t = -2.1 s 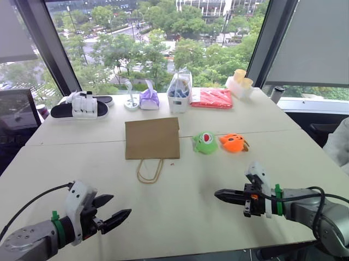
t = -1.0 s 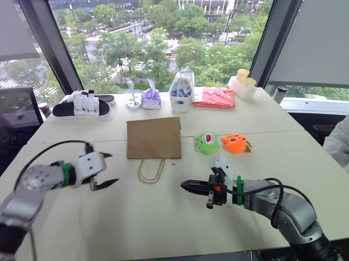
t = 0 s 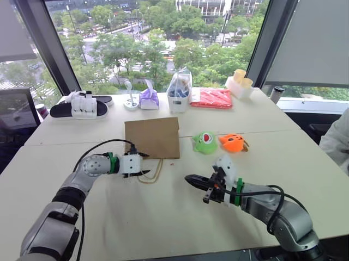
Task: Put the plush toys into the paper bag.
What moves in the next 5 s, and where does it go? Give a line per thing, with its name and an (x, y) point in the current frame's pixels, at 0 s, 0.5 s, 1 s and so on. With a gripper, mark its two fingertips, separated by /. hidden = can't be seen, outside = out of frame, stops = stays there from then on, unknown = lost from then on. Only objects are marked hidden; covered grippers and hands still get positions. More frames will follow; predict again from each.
brown paper bag: (153, 139) (154, 141) (161, 152) (164, 157) (159, 161) (152, 165) (143, 180) (136, 185) (134, 180) (131, 175) (129, 174)
green plush toy: (205, 143) (205, 143) (201, 142) (201, 142) (201, 142) (201, 142) (198, 142) stops
orange plush toy: (234, 143) (233, 143) (229, 142) (229, 142) (229, 142) (229, 142) (226, 141) (226, 141) (226, 141) (225, 141) (224, 140)
left gripper: (150, 156)/(151, 171) (155, 148)/(155, 150) (167, 148)/(167, 150) (178, 149)/(178, 150) (174, 134)/(174, 135) (175, 123)/(175, 124) (186, 133)/(186, 134) (167, 149)/(167, 151) (171, 145)/(171, 147) (169, 147)/(169, 149) (163, 153)/(162, 155)
right gripper: (184, 178)/(187, 176) (184, 176)/(187, 174) (182, 164)/(183, 161) (179, 170)/(180, 167) (169, 169)/(171, 166) (160, 168)/(162, 166) (154, 168)/(155, 166) (150, 172)/(151, 170) (139, 180)/(140, 178) (139, 179)/(140, 176) (154, 165)/(158, 161)

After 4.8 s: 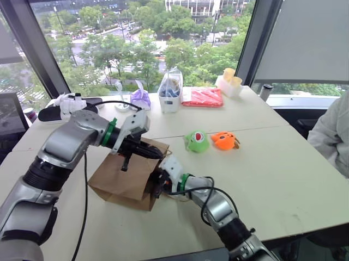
brown paper bag: (129, 175) (128, 173) (128, 171) (126, 170) (126, 169) (127, 168) (127, 167) (127, 165) (128, 164) (130, 162) (131, 161)
green plush toy: (198, 142) (198, 142) (196, 141) (190, 134) (173, 143) (155, 161) (151, 165) (148, 165) (147, 162) (146, 159) (145, 157)
orange plush toy: (224, 140) (224, 140) (224, 140) (224, 140) (224, 140) (224, 140) (224, 140) (224, 140) (223, 139) (222, 137) (211, 126)
left gripper: (163, 155)/(162, 157) (162, 148)/(161, 151) (161, 146)/(161, 148) (158, 142)/(158, 143) (159, 140)/(158, 142) (161, 140)/(161, 141) (161, 136)/(161, 138) (159, 131)/(159, 133) (157, 127)/(157, 129) (155, 124)/(155, 126) (154, 122)/(154, 123)
right gripper: (141, 173)/(143, 170) (179, 151)/(187, 145) (184, 139)/(200, 132) (184, 135)/(191, 131) (168, 147)/(172, 141) (147, 165)/(150, 156) (142, 171)/(144, 153) (148, 168)/(153, 141) (173, 156)/(179, 137) (198, 144)/(204, 134) (207, 127)/(211, 123)

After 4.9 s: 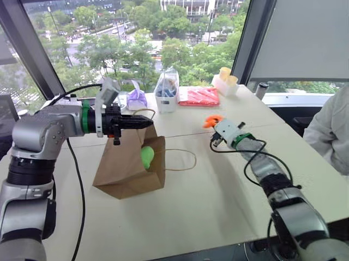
orange plush toy: (216, 126) (191, 128) (165, 130) (156, 145) (153, 154) (158, 158) (158, 167) (157, 167) (158, 167) stops
left gripper: (154, 122)/(154, 123) (154, 120)/(154, 122) (154, 119)/(154, 120) (152, 116)/(152, 118) (151, 115)/(151, 116) (151, 119)/(151, 120) stops
right gripper: (212, 126)/(216, 122) (188, 130)/(191, 126) (164, 135)/(166, 129) (152, 151)/(152, 141) (143, 163)/(140, 146) (159, 153)/(159, 128) (165, 159)/(167, 132) (170, 181)/(172, 154) (187, 186)/(195, 162) (177, 185)/(181, 175) (176, 180)/(177, 178)

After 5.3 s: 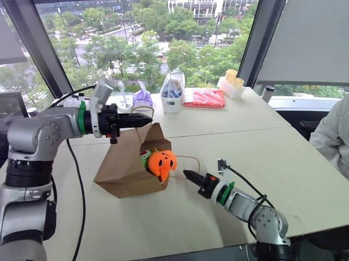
brown paper bag: (134, 163) (170, 153) (168, 166) (169, 171) (171, 170) (173, 170) (174, 171) (174, 170) (182, 162) (186, 150) (184, 144)
green plush toy: (147, 160) hidden hidden (181, 157) (182, 158) (182, 158) hidden hidden hidden (199, 153) hidden
orange plush toy: (162, 164) (182, 140) (173, 155) (173, 162) (175, 161) (175, 161) (174, 160) (175, 159) (184, 153) (188, 143) (188, 135)
left gripper: (153, 119)/(153, 121) (155, 114)/(155, 116) (148, 122)/(152, 126) (140, 137)/(151, 147) (137, 174)/(149, 187) (148, 177)/(162, 196) (156, 178)/(173, 199) (161, 174)/(171, 185) (164, 163)/(165, 165) (165, 144)/(165, 146) (168, 133)/(169, 136)
right gripper: (183, 172)/(184, 170) (204, 115)/(206, 114) (199, 135)/(203, 131) (195, 162)/(204, 153) (187, 185)/(192, 180) (177, 182)/(179, 179) (168, 179)/(170, 177) (165, 179)/(167, 176) (173, 178)/(174, 176) (182, 178)/(183, 176) (186, 182)/(187, 180)

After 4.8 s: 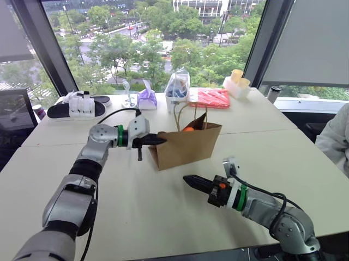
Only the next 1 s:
brown paper bag: (184, 145) (184, 142) (175, 147)
orange plush toy: (188, 135) hidden (173, 137)
left gripper: (165, 139)/(167, 141) (171, 126)/(172, 128) (152, 133)/(156, 143)
right gripper: (183, 178)/(184, 176) (190, 187)/(191, 185) (191, 187)/(192, 185)

